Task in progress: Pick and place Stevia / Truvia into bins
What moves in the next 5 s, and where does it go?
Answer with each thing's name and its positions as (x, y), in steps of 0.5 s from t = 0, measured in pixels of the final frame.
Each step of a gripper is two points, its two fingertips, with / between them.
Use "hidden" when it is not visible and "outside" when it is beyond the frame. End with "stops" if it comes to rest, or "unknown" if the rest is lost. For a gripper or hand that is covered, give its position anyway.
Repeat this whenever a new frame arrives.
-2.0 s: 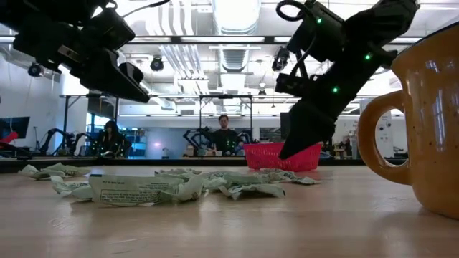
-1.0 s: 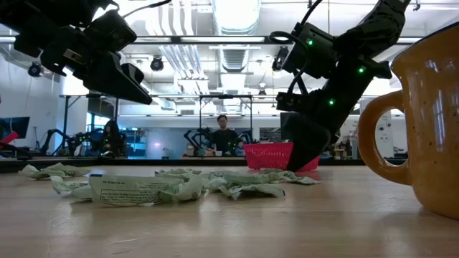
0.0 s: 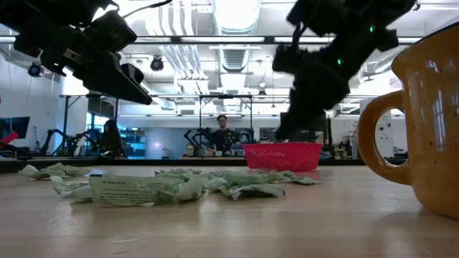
green sweetener packet: (277, 135) (280, 145) hidden hidden hidden hidden hidden hidden hidden hidden hidden
green sweetener packet: (265, 173) (265, 173) (265, 173) (268, 172) (262, 158) hidden hidden hidden hidden hidden hidden
green sweetener packet: (67, 171) (67, 171) (67, 171) (67, 171) (67, 171) (67, 171) (67, 171) (67, 171) (67, 171) (65, 171) (79, 164)
robot's left gripper: (149, 101)/(146, 100) (150, 101)/(147, 99) (151, 99)/(148, 98) (151, 99)/(148, 98) (151, 98)/(149, 97) (151, 99)/(148, 98) (151, 99)/(148, 98) (140, 119)/(138, 119) (105, 145)/(103, 145) (77, 164)/(77, 164) (65, 183)/(64, 184)
robot's right gripper: (277, 139)/(277, 139) (278, 144)/(279, 144) (279, 167)/(281, 165) (284, 184)/(285, 181) (281, 177)/(281, 177) (279, 118)/(279, 118) (288, 120)/(289, 119) (287, 121)/(290, 118) (286, 122)/(286, 119) (302, 140)/(301, 136) (307, 150)/(306, 146)

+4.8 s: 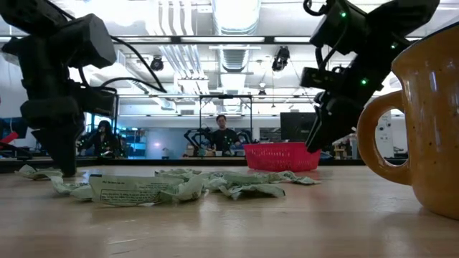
green sweetener packet: (63, 173) (103, 151) (166, 110) (229, 114) hidden hidden hidden hidden hidden hidden hidden
green sweetener packet: (296, 178) (296, 178) (296, 178) (296, 178) (296, 178) (296, 178) (296, 178) (296, 178) (296, 179) (277, 162) (274, 133)
robot's left gripper: (68, 178)/(67, 179) (73, 180)/(73, 180) (175, 108)/(175, 108) (239, 101)/(239, 101) (272, 123)/(272, 123) (258, 124)/(262, 126) (203, 121)/(202, 122) (177, 106)/(176, 105) (178, 106)/(176, 105) (178, 107)/(177, 106) (177, 110)/(175, 109)
robot's right gripper: (309, 151)/(308, 148) (304, 147)/(303, 144) (300, 143)/(299, 141) (300, 141)/(299, 139) (302, 142)/(301, 140) (303, 142)/(301, 141) (296, 146)/(293, 147) (279, 167)/(274, 166) (294, 178)/(287, 177) (275, 161)/(275, 161) (274, 110)/(274, 110)

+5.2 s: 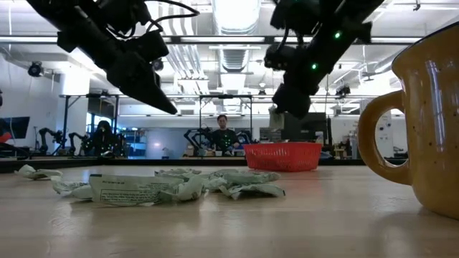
green sweetener packet: (277, 118) (284, 141) hidden hidden hidden hidden hidden hidden hidden hidden hidden
green sweetener packet: (186, 173) (186, 173) (186, 173) (187, 173) (193, 171) (208, 159) (247, 98) hidden hidden hidden hidden
robot's left gripper: (175, 112)/(173, 112) (175, 113)/(174, 113) (168, 143)/(162, 143) (190, 165)/(182, 167) (198, 175)/(193, 177) (210, 160)/(209, 160) (256, 89)/(256, 89) (263, 116)/(264, 116) (268, 123)/(271, 125) (240, 125)/(242, 127) (201, 119)/(198, 121)
robot's right gripper: (278, 112)/(278, 112) (281, 135)/(283, 132) (275, 117)/(277, 113) (277, 105)/(276, 103) (285, 104)/(284, 103) (301, 109)/(298, 107) (319, 117)/(315, 116) (321, 119)/(317, 118) (323, 123)/(320, 122) (306, 113)/(303, 112) (273, 95)/(272, 95)

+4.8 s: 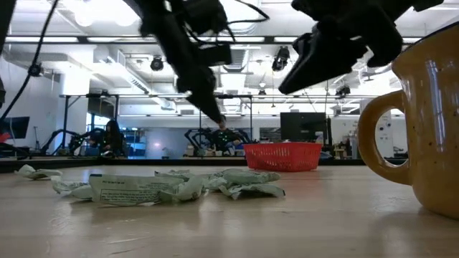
green sweetener packet: (248, 175) (248, 175) (248, 175) (249, 174) (251, 172) (256, 158) (278, 124) hidden hidden hidden hidden
green sweetener packet: (227, 173) (227, 173) (227, 173) (227, 173) (230, 170) (231, 164) (232, 174) stops
robot's left gripper: (219, 119)/(218, 121) (184, 115)/(179, 117) (182, 101)/(177, 101) (182, 102)/(178, 103) (183, 102)/(179, 102) (183, 101)/(179, 102) (185, 101)/(181, 102) (186, 100)/(182, 101) (191, 99)/(188, 100) (211, 144)/(205, 146) (227, 173)/(223, 177)
robot's right gripper: (284, 93)/(282, 92) (262, 127)/(261, 125) (260, 162)/(261, 157) (260, 173)/(260, 168) (265, 179)/(265, 178) (266, 161)/(266, 161) (284, 126)/(284, 126) (286, 132)/(286, 132) (275, 132)/(277, 130) (274, 117)/(273, 117) (291, 122)/(289, 123)

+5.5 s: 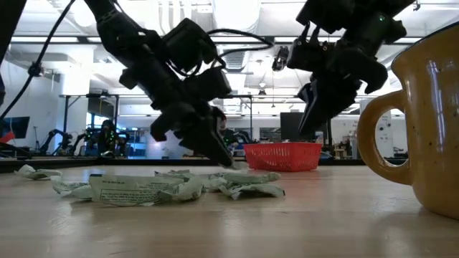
green sweetener packet: (235, 166) (266, 119) (256, 110) hidden hidden hidden hidden hidden hidden hidden hidden
green sweetener packet: (214, 177) (214, 177) (214, 177) (214, 177) (214, 177) (214, 177) (214, 177) (215, 178) (220, 174) (229, 161) (243, 153)
robot's left gripper: (229, 163)/(229, 163) (261, 119)/(261, 119) (253, 109)/(254, 109) (269, 133)/(269, 133) (267, 134)/(271, 134) (239, 127)/(241, 127) (194, 115)/(191, 113) (180, 99)/(177, 96) (182, 104)/(179, 102) (185, 111)/(182, 109) (185, 112)/(182, 110)
robot's right gripper: (303, 135)/(301, 135) (305, 137)/(303, 138) (303, 136)/(300, 136) (303, 137)/(301, 137) (306, 139)/(304, 140) (283, 128)/(281, 129) (239, 136)/(236, 137) (222, 176)/(217, 175) (231, 183)/(228, 181) (230, 173)/(229, 172) (251, 117)/(251, 117)

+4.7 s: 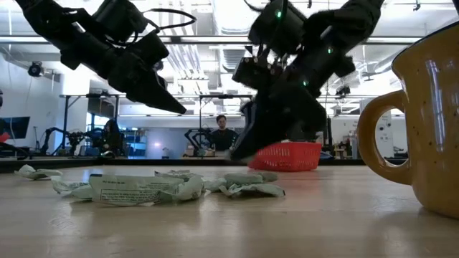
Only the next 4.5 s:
green sweetener packet: (232, 156) (251, 151) (269, 147) (284, 143) hidden hidden hidden hidden hidden hidden
green sweetener packet: (176, 174) (176, 174) (176, 174) (176, 174) (176, 174) (177, 174) (183, 170) (193, 162) (228, 121) (265, 114)
robot's left gripper: (185, 112)/(182, 110) (185, 111)/(182, 109) (185, 110)/(183, 109) (186, 110)/(183, 108) (183, 126)/(180, 125) (181, 163)/(173, 164) (184, 175)/(176, 176) (187, 170)/(186, 170) (231, 124)/(231, 124) (266, 108)/(266, 108)
robot's right gripper: (234, 159)/(233, 159) (269, 96)/(269, 95) (286, 119)/(286, 118) (279, 144)/(280, 142) (269, 109)/(271, 110) (271, 80)/(268, 84) (288, 89)/(284, 92) (298, 103)/(294, 105) (301, 108)/(297, 109) (300, 108)/(297, 109)

